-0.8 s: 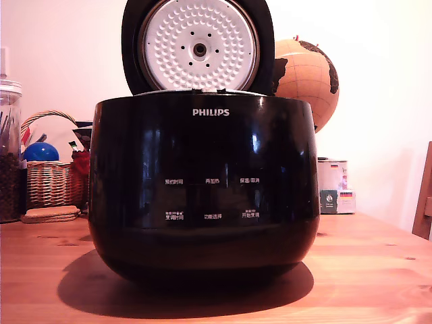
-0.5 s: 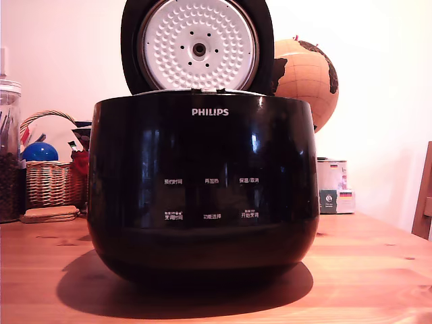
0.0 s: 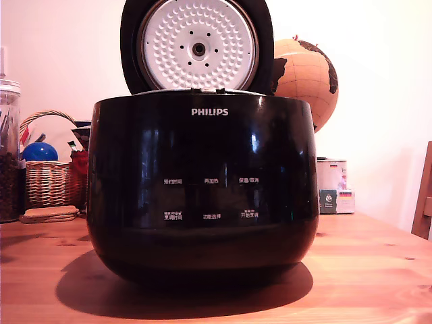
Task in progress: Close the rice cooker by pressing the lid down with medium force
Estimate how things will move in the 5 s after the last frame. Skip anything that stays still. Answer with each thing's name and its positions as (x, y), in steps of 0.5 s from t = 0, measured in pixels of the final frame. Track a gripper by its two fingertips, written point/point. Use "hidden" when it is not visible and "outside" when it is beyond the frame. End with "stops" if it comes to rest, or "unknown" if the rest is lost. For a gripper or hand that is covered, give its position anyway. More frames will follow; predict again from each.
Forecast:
black rice cooker lid: (198, 45) (198, 44) (198, 42) (198, 42) (199, 42) (203, 44) (204, 46) (205, 49) (205, 55) (205, 67) (205, 72)
black robot gripper: outside outside outside outside outside outside (173, 31)/(152, 35) (176, 33)/(153, 37) (183, 36)/(158, 40) (185, 54)/(160, 57) (205, 57)/(174, 60)

